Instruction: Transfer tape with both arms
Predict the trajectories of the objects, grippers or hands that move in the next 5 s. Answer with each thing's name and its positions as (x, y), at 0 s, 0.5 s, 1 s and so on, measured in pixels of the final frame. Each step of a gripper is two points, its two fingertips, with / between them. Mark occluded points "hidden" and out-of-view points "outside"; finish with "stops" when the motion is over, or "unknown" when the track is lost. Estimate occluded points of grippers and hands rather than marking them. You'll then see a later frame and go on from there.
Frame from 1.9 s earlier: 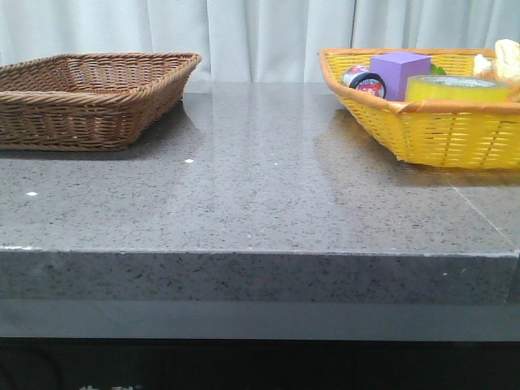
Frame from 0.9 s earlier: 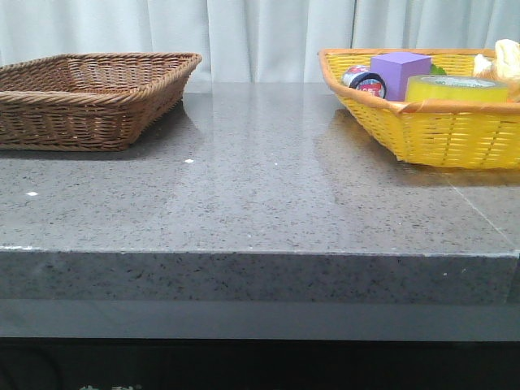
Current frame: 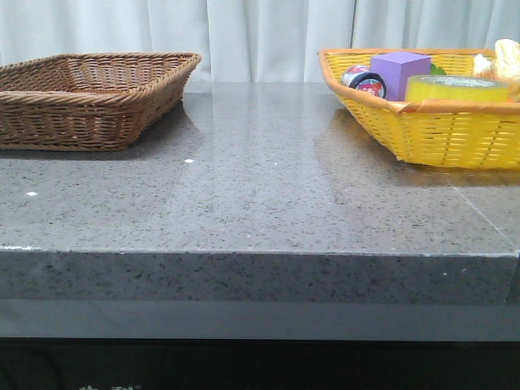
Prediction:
yellow tape roll: (457, 102) (457, 102) (457, 102) (457, 102) (457, 102) (457, 102) (457, 102) (457, 102) (453, 102) (450, 101) (439, 58)
robot's right gripper: outside outside outside outside outside outside (446, 1)/(500, 12) (390, 65)/(435, 74) (393, 91)/(420, 97) (398, 93)/(416, 97) (413, 23)/(430, 27)

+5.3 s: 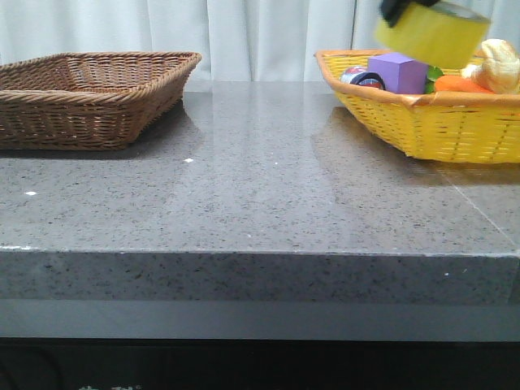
yellow tape roll: (432, 33) (312, 51) (279, 113) (272, 128) (267, 135) (262, 141) stops
robot's right gripper: (390, 9)/(407, 13) (260, 16)/(278, 20) (233, 92)/(253, 94) (225, 109)/(245, 111) (213, 104)/(248, 109) (231, 83)/(231, 83) (310, 24)/(310, 24) outside outside stops

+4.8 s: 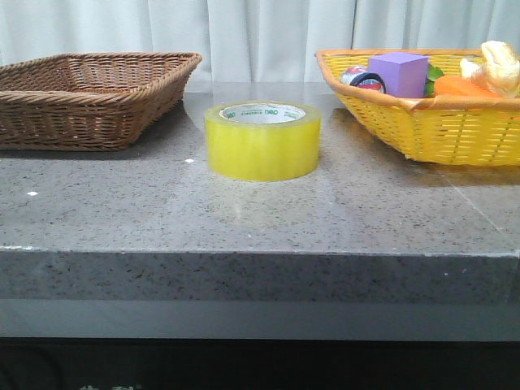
yellow tape roll: (262, 141) (262, 141) (262, 141) (262, 141) (265, 134) (238, 83) (130, 9) (72, 56) (80, 96) stops
robot's left gripper: outside outside (187, 70)/(242, 68) (201, 127)/(251, 129) (219, 128)/(234, 129) (210, 51)/(224, 50) outside (25, 42)/(40, 42) (24, 67)/(63, 67) (27, 12)/(30, 12) outside

